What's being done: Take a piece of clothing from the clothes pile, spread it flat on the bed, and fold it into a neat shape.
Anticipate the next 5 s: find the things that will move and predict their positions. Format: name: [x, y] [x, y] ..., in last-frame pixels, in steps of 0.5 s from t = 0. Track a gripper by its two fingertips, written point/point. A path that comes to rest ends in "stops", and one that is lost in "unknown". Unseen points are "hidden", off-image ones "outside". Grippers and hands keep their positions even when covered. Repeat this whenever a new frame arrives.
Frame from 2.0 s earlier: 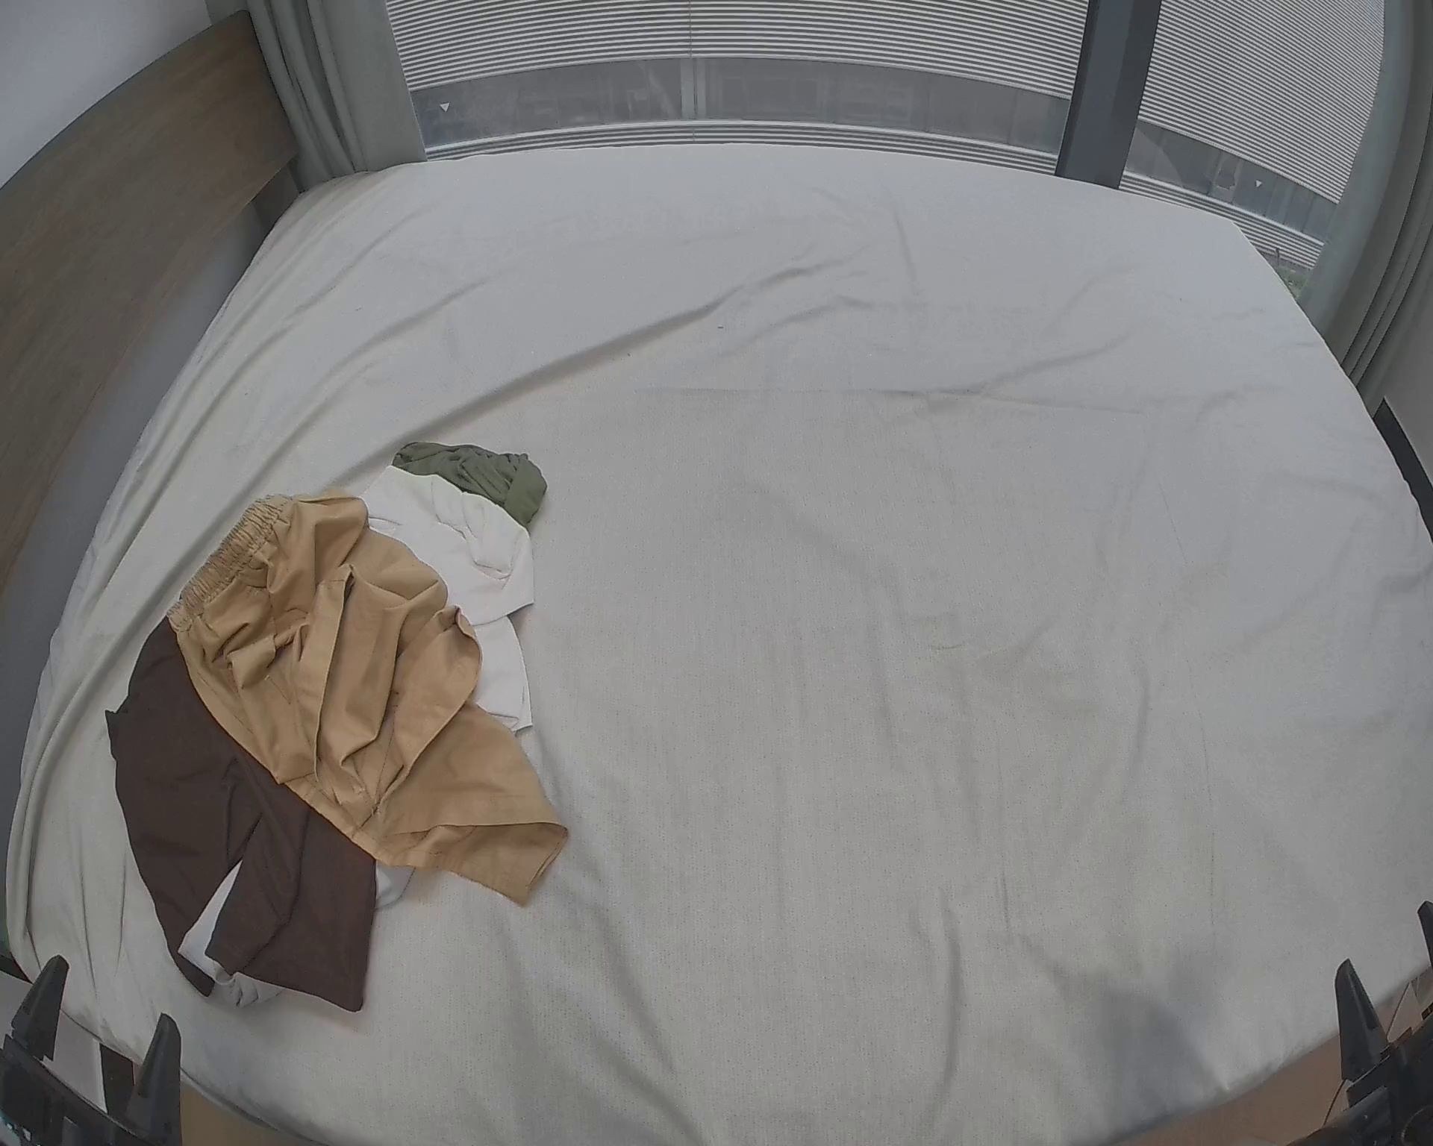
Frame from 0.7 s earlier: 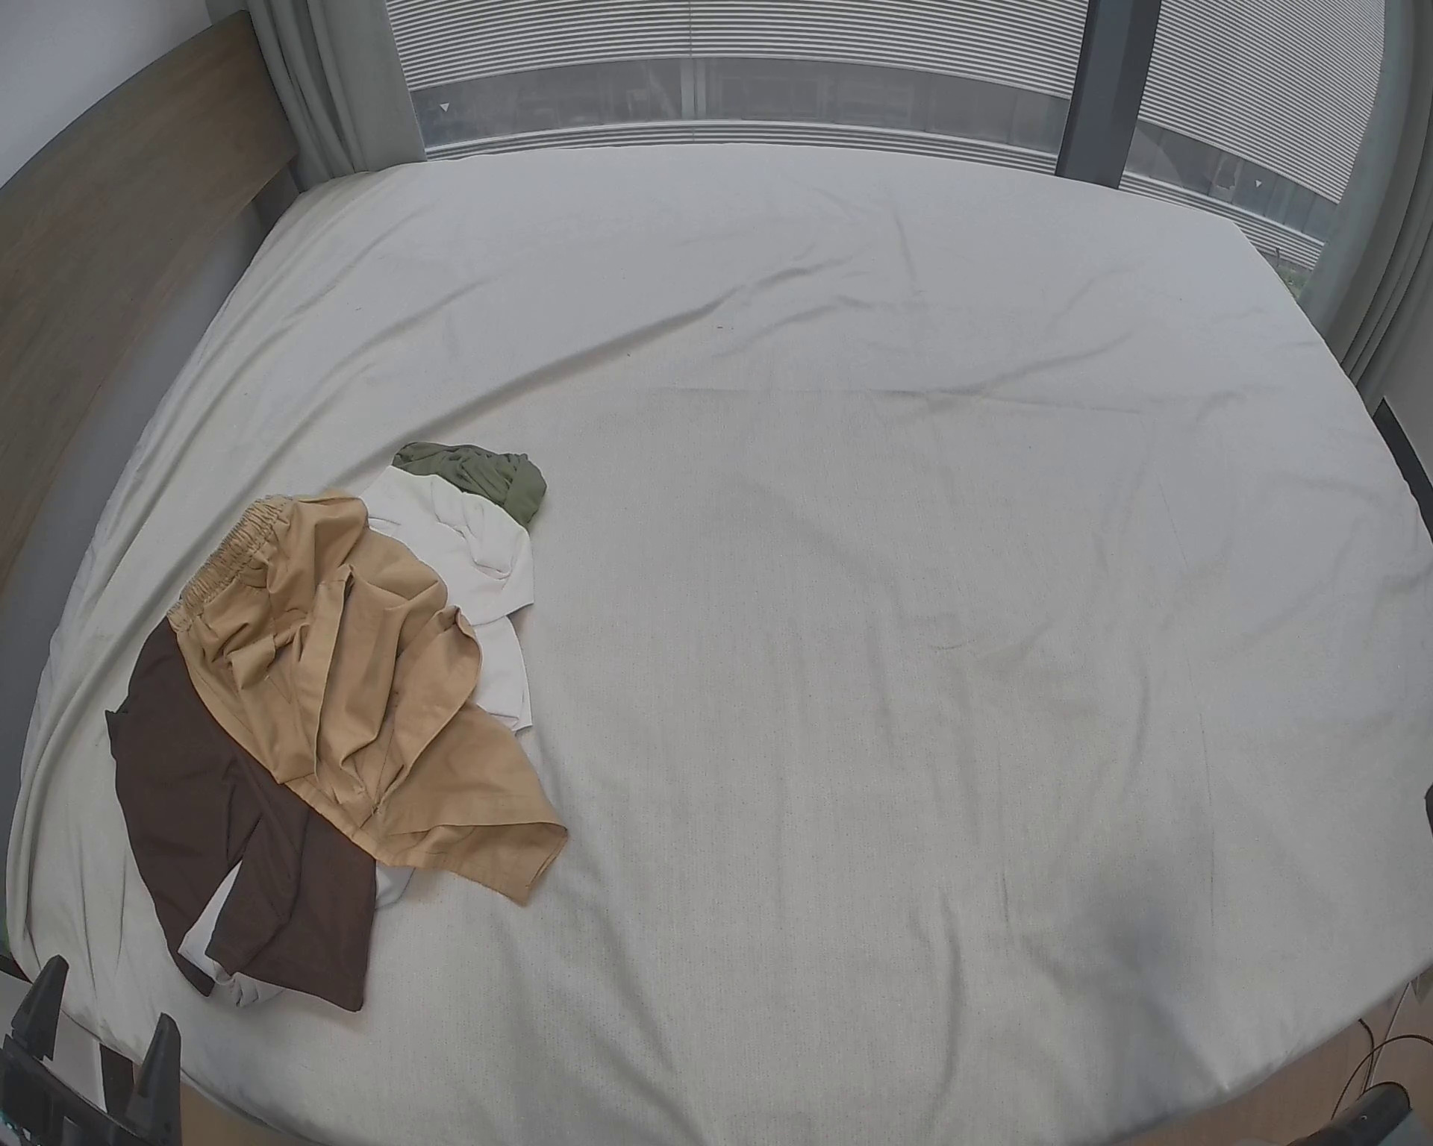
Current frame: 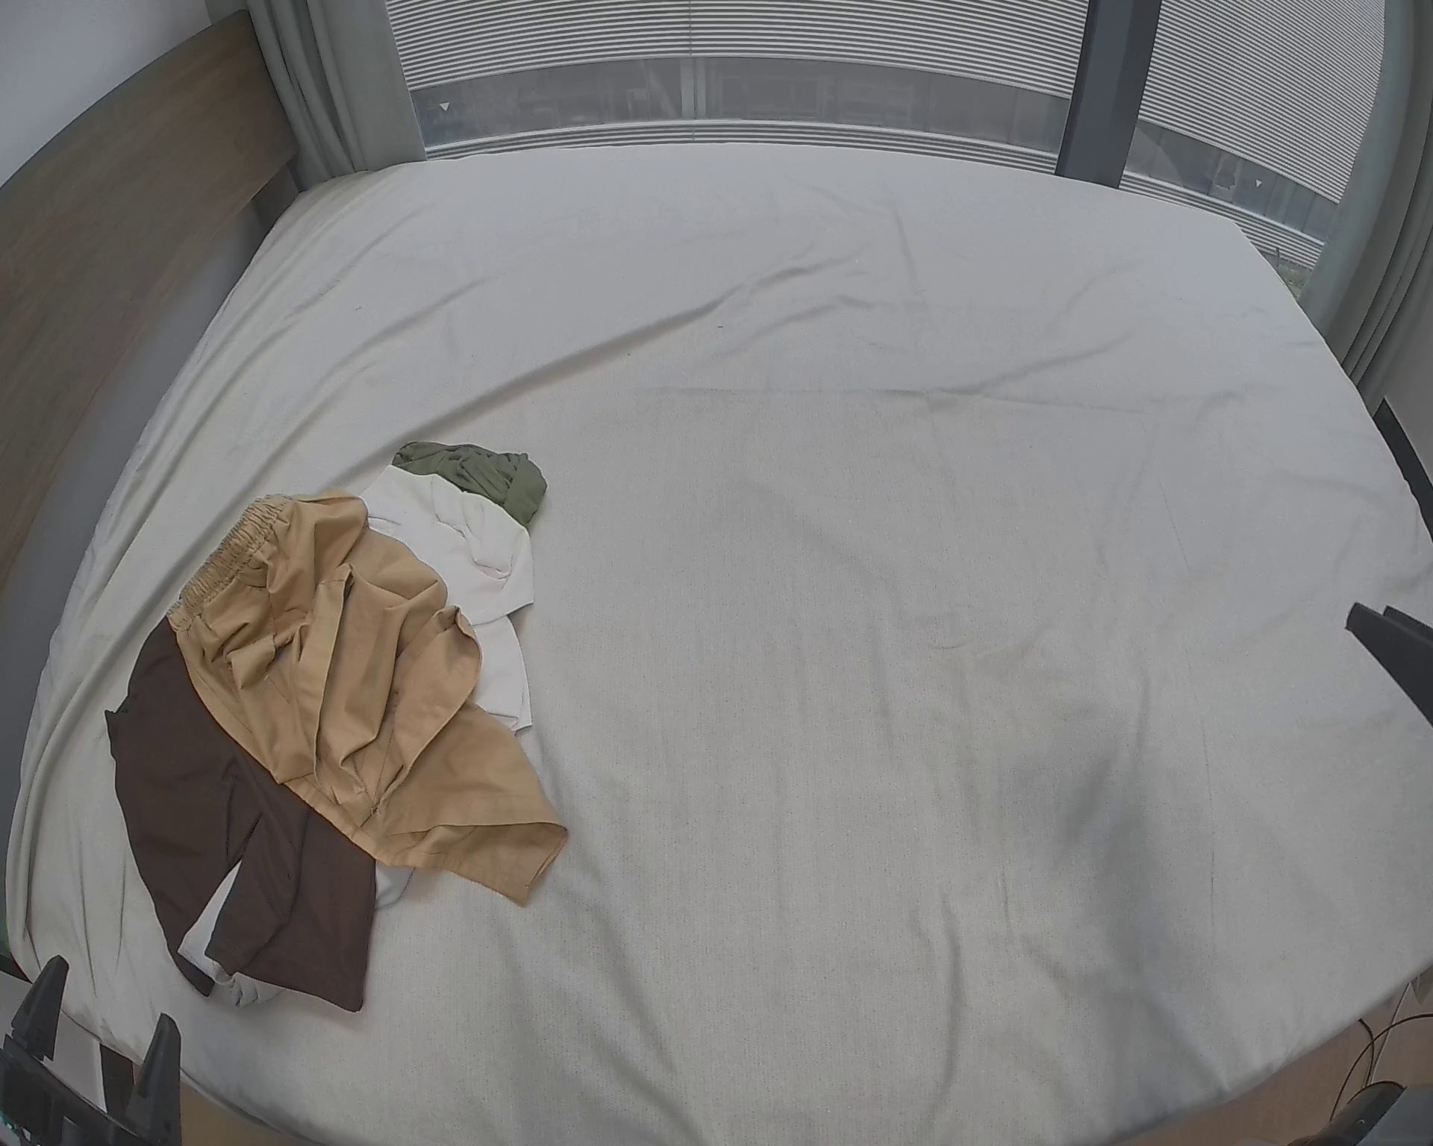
robot's right gripper: [1350, 597]/[1383, 602] [1241, 547]/[1288, 565] [1119, 541]/[1181, 564] [976, 574]/[1057, 592] [868, 609]/[962, 618] [773, 658]/[878, 656] [684, 711]/[795, 700] [602, 765]/[715, 748] [533, 816]/[644, 800] [493, 845]/[602, 838] [476, 852]/[583, 855]

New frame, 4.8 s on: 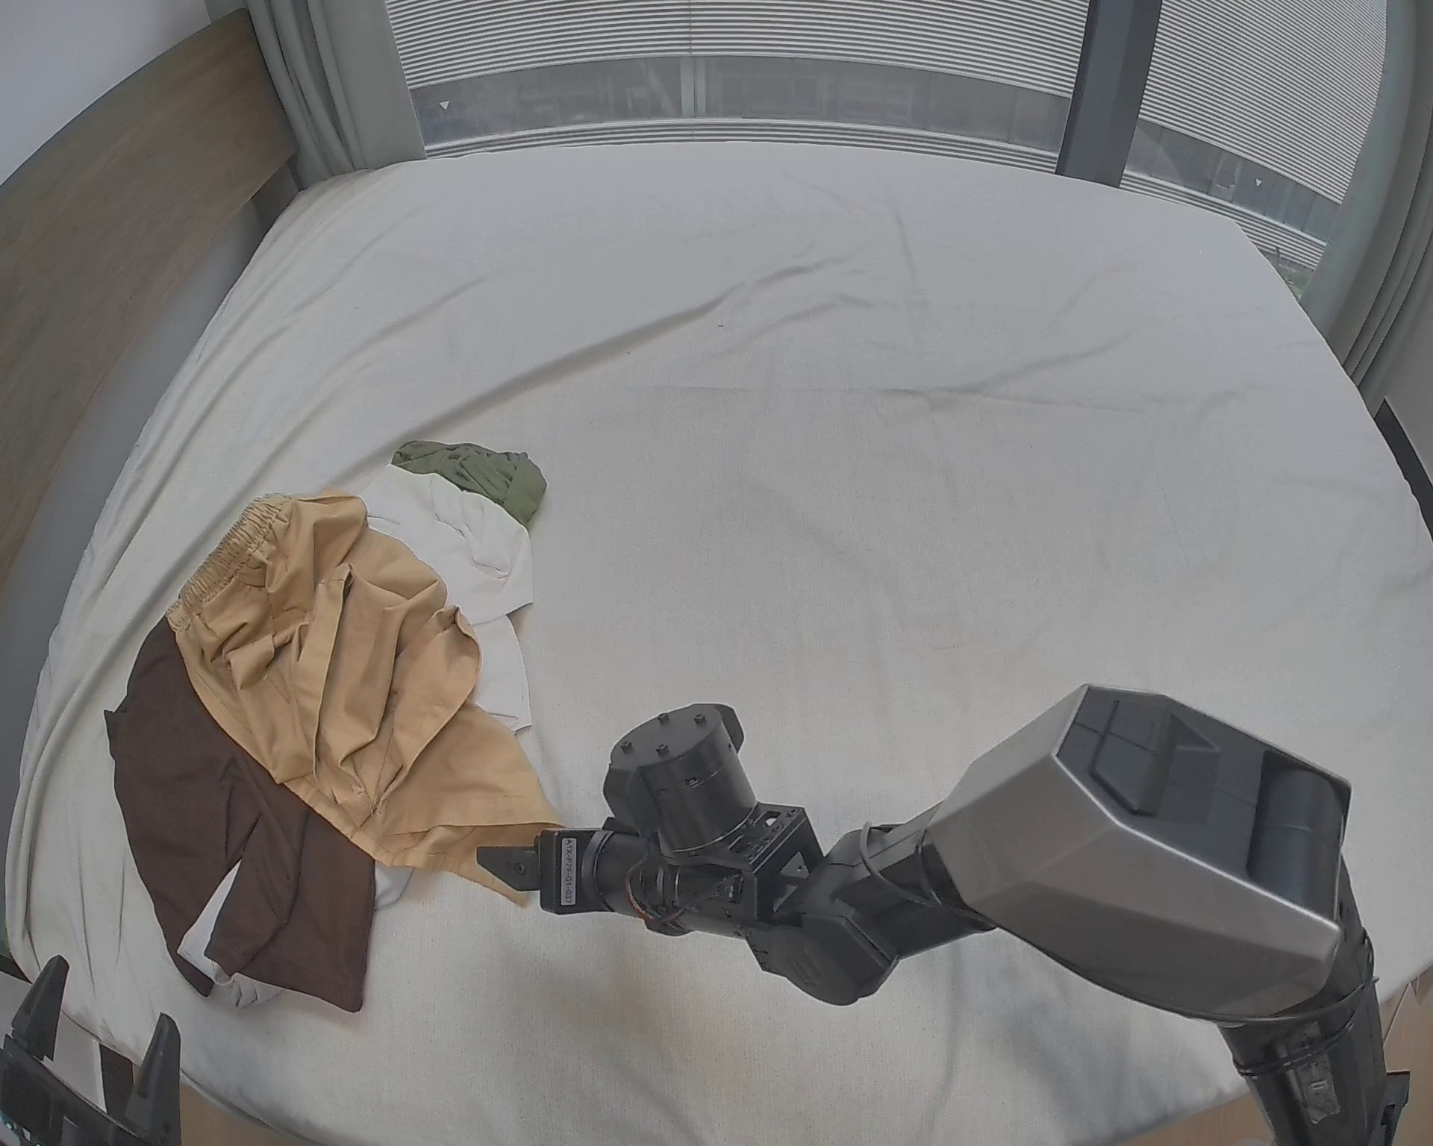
tan shorts: [358, 694] [358, 694] [358, 694] [358, 694] [370, 697] [389, 702] [417, 710] [458, 723] [503, 748] [554, 769] [602, 783]
robot's right gripper: [484, 845]/[592, 844] [458, 853]/[564, 858] [449, 845]/[553, 853] [513, 847]/[519, 847] [556, 865]/[561, 865] [613, 864]/[618, 864] [679, 853]/[685, 853] [746, 864]/[752, 864] [802, 897]/[808, 897] [864, 911]/[869, 910] [924, 907]/[929, 906]

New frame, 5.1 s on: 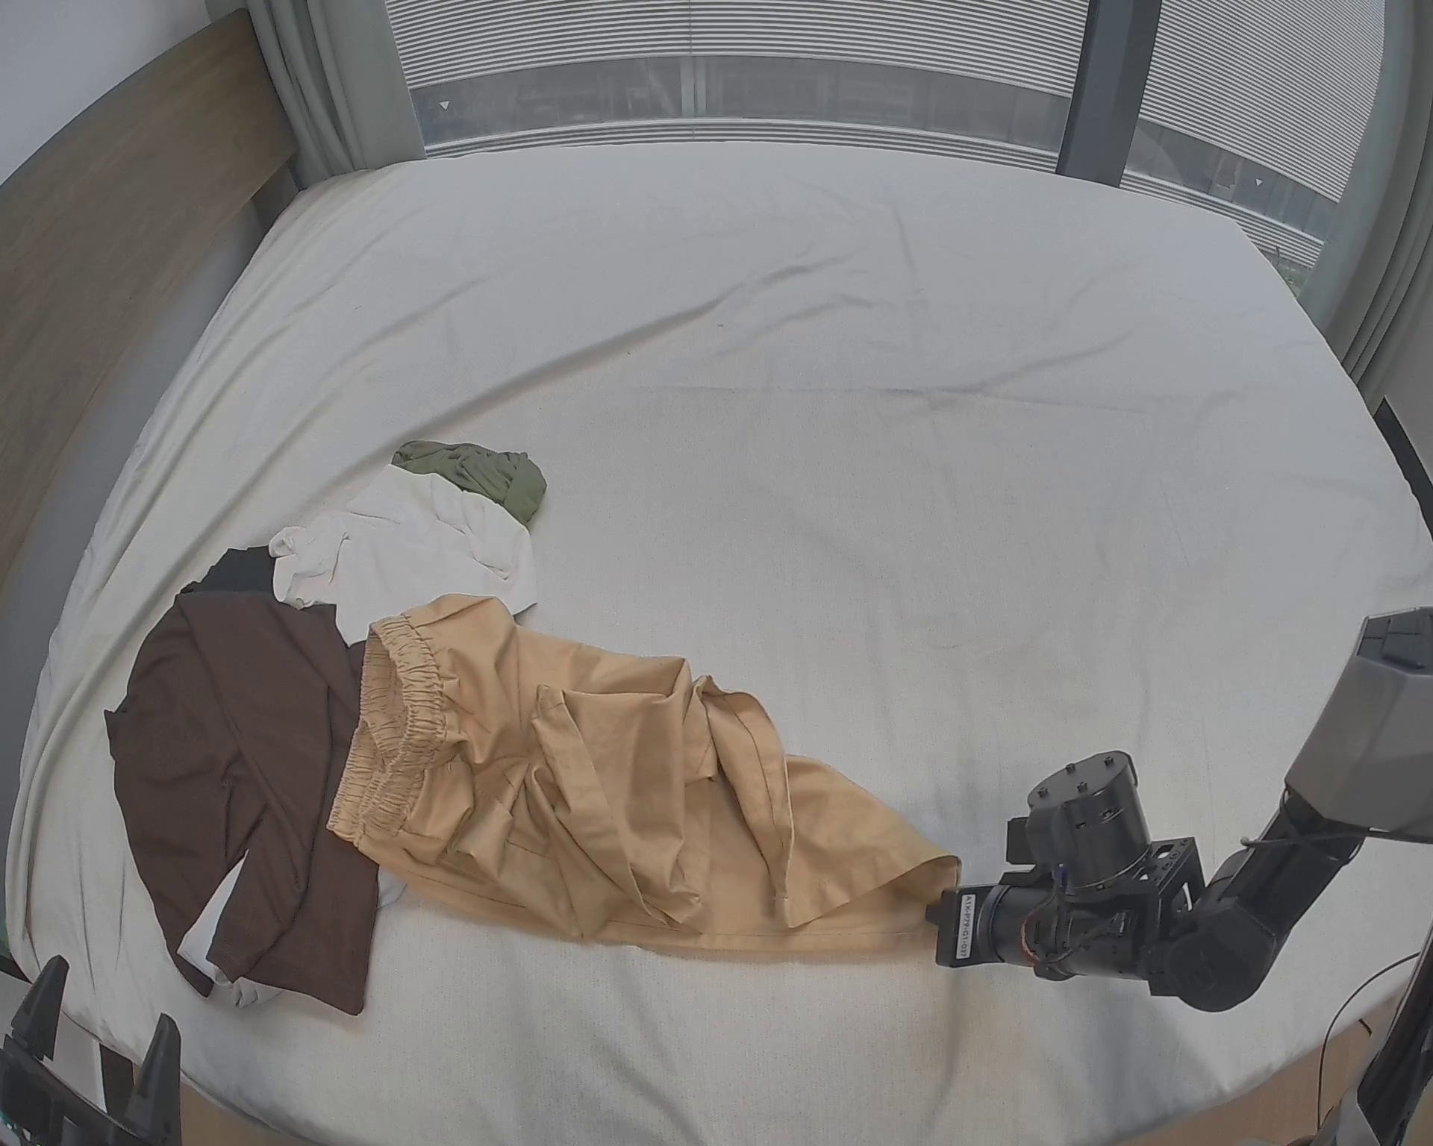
tan shorts: [611, 786] [670, 805] [702, 815] [716, 821] stops
robot's left gripper: [64, 958]/[165, 1017] [64, 958]/[165, 1017] [64, 958]/[165, 1017] [64, 958]/[165, 1017] [64, 958]/[166, 1017] [65, 958]/[167, 1018] [67, 958]/[169, 1020] [52, 941]/[156, 1013] outside [175, 618]/[221, 674] [321, 680]/[394, 724]
robot's right gripper: [936, 903]/[941, 903] [1001, 900]/[1006, 900] [1033, 911]/[1038, 910] [1045, 910]/[1049, 910] [1026, 896]/[1061, 892] [1010, 841]/[1103, 829] [949, 809]/[1045, 782] [881, 773]/[982, 744] [855, 743]/[951, 718] [908, 733]/[989, 696] [912, 741]/[986, 708]

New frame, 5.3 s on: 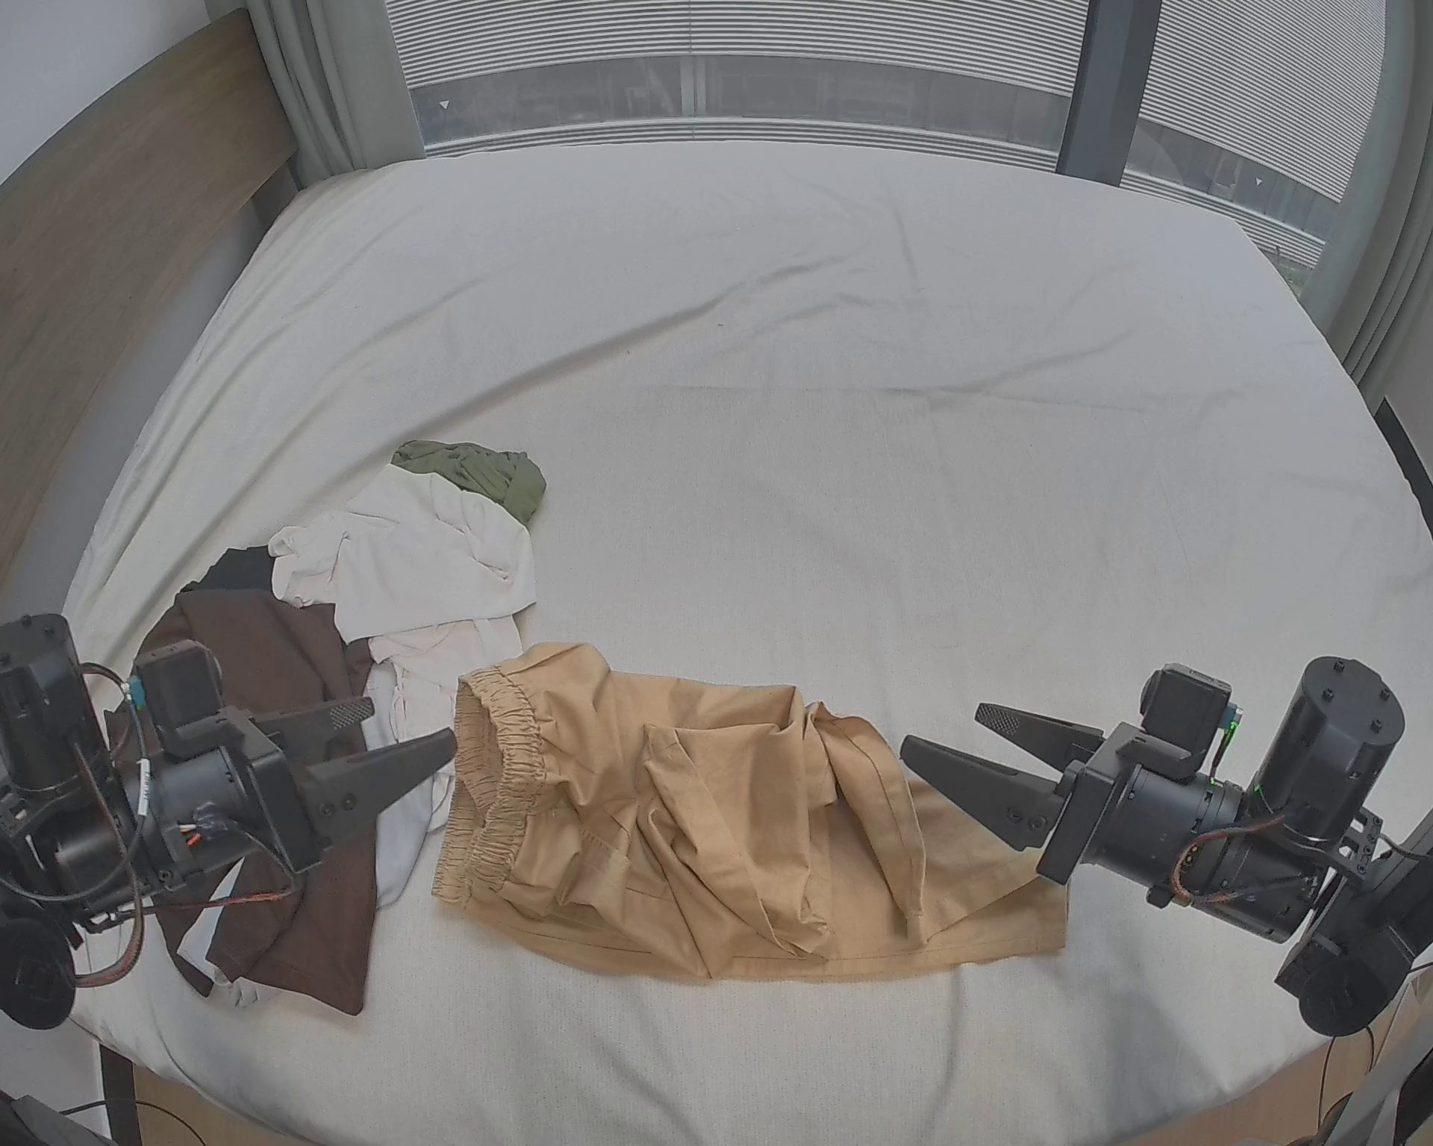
robot's left gripper: [376, 709]/[454, 744] [427, 746]/[502, 758] [460, 750]/[534, 756] [489, 751]/[560, 747] [524, 750]/[598, 748] [551, 778]/[556, 778] [508, 816]/[513, 816] [507, 821]/[512, 822] [475, 794]/[548, 798] [477, 823]/[555, 846] [517, 817]/[530, 822]

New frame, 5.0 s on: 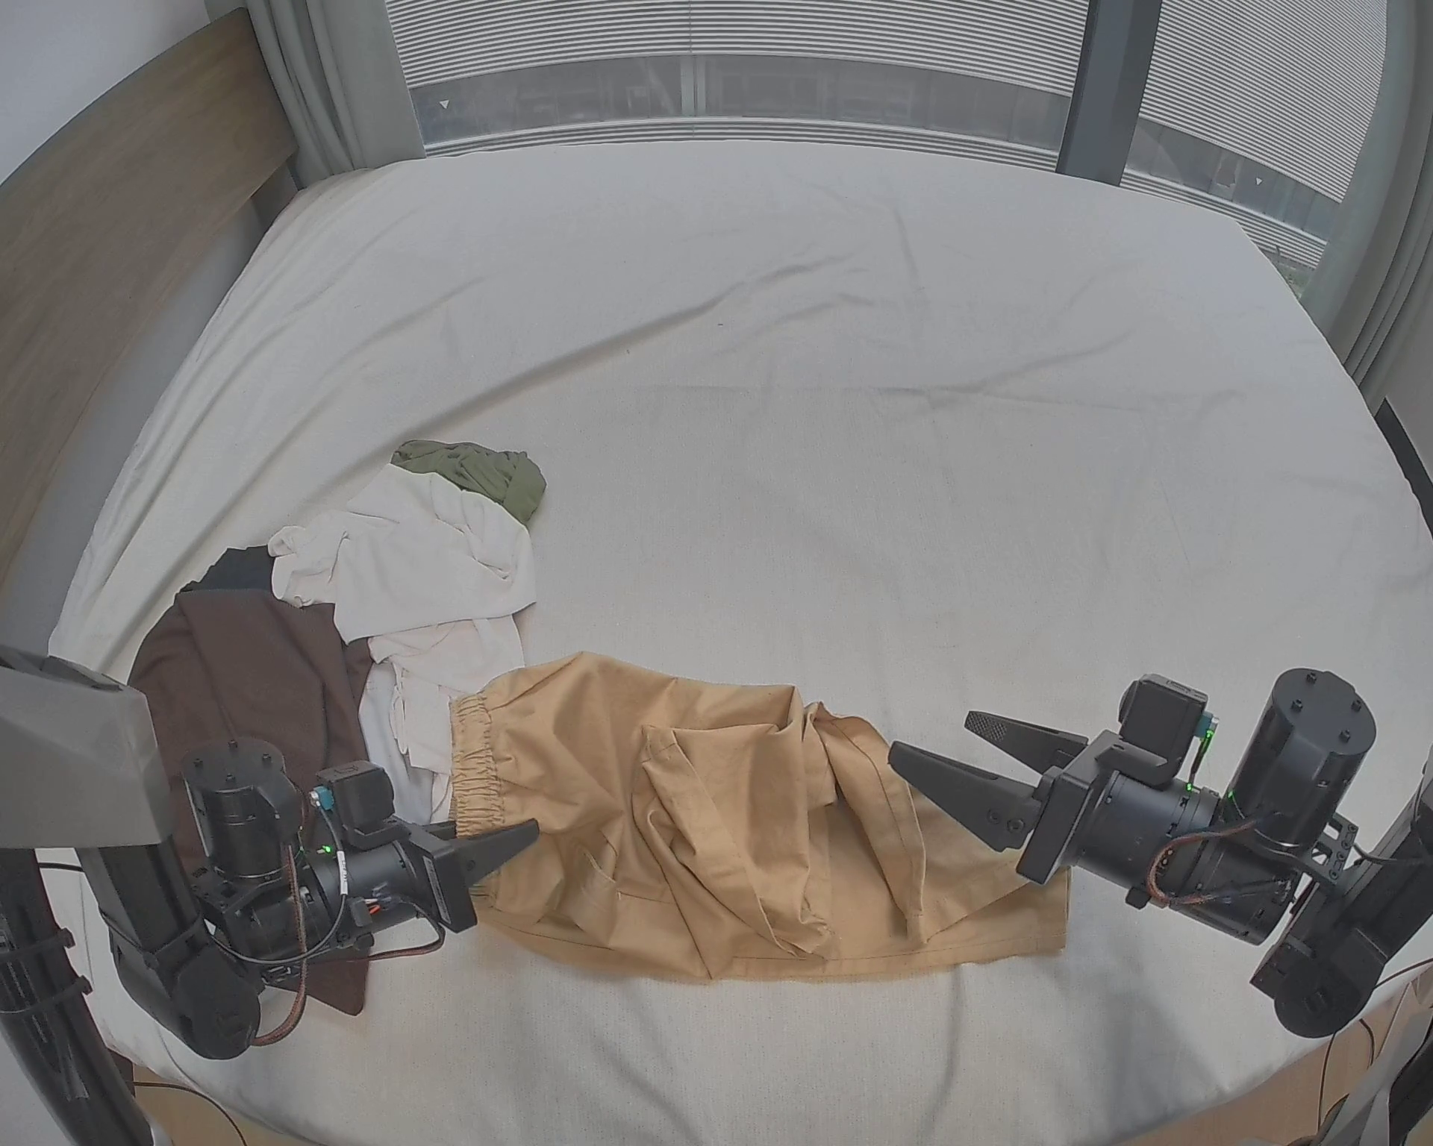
robot's left gripper: [517, 817]/[530, 822] [526, 793]/[529, 793] [518, 793]/[521, 792] [509, 835]/[563, 832] [511, 861]/[577, 874] [533, 849]/[543, 851] [527, 819]/[531, 820] [517, 786]/[520, 786] [514, 798]/[517, 799] stops
robot's right gripper: [898, 746]/[974, 715] [897, 747]/[973, 716] [891, 757]/[968, 726] [889, 761]/[966, 730] [888, 764]/[965, 734] [887, 765]/[965, 734] [884, 770]/[962, 739] [825, 802]/[904, 761] [708, 774]/[801, 745] [651, 730]/[748, 713] [628, 756]/[724, 739]

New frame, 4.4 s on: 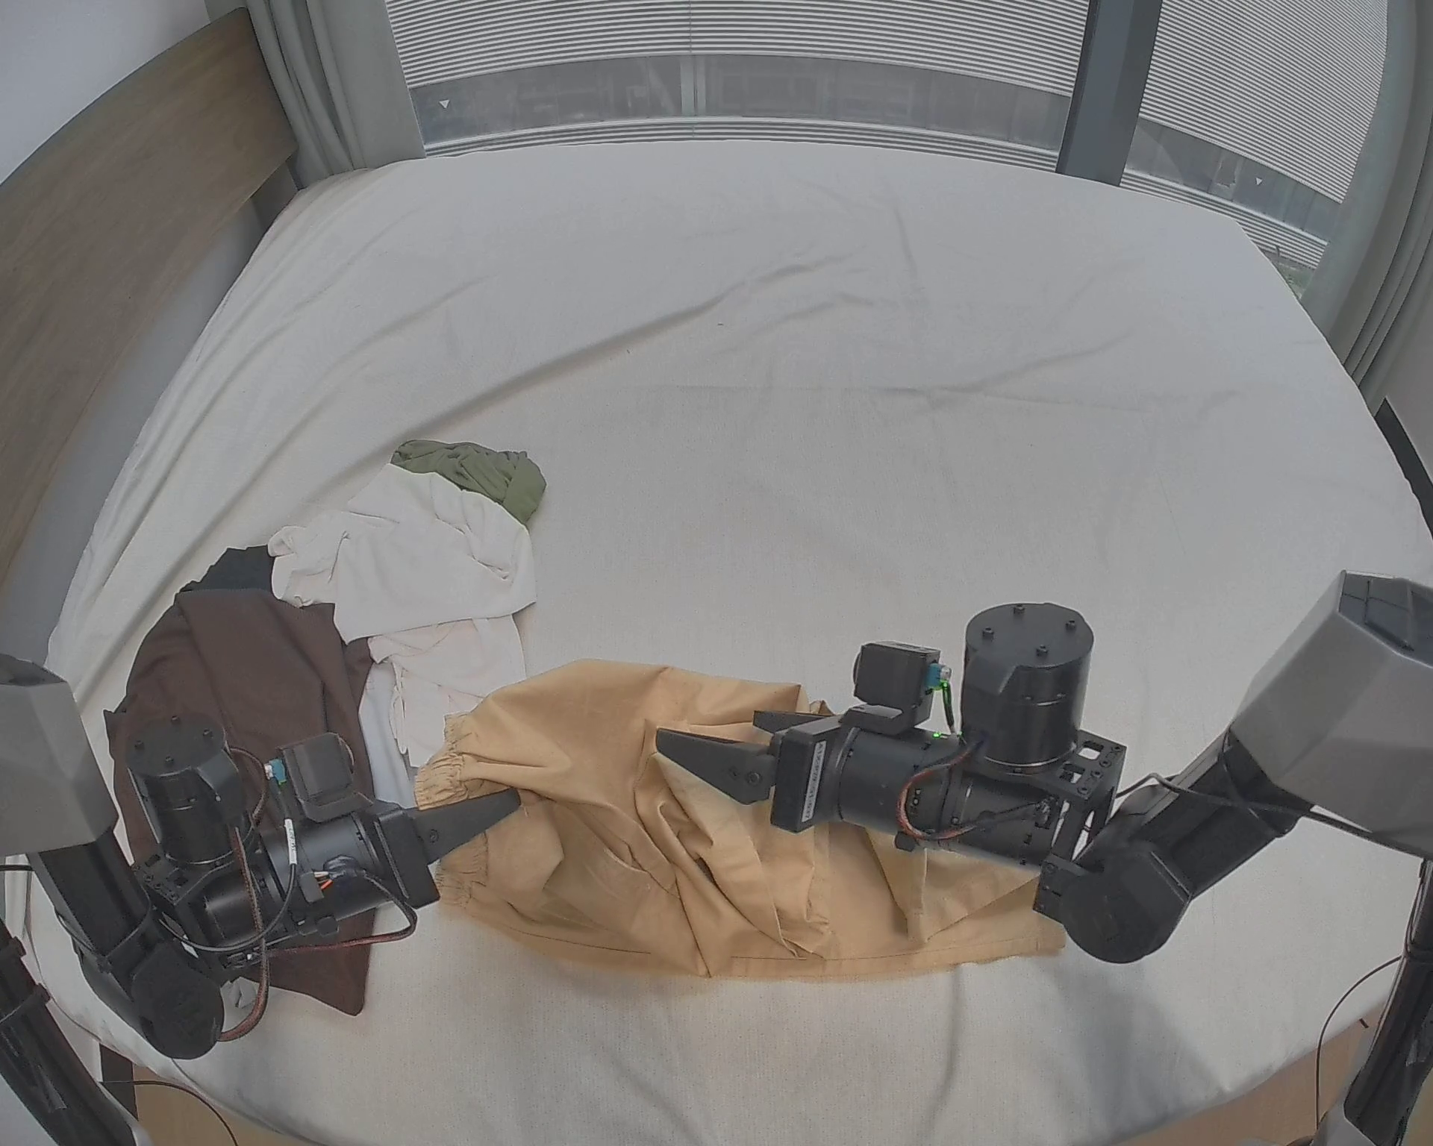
robot's right gripper: [658, 731]/[755, 712] [633, 749]/[729, 733] [614, 766]/[709, 749] [676, 764]/[681, 763] [751, 795]/[755, 794] [674, 724]/[752, 712] [603, 749]/[698, 732] [648, 752]/[653, 751] [702, 758]/[706, 758] [788, 814]/[792, 813] [734, 864]/[737, 862]

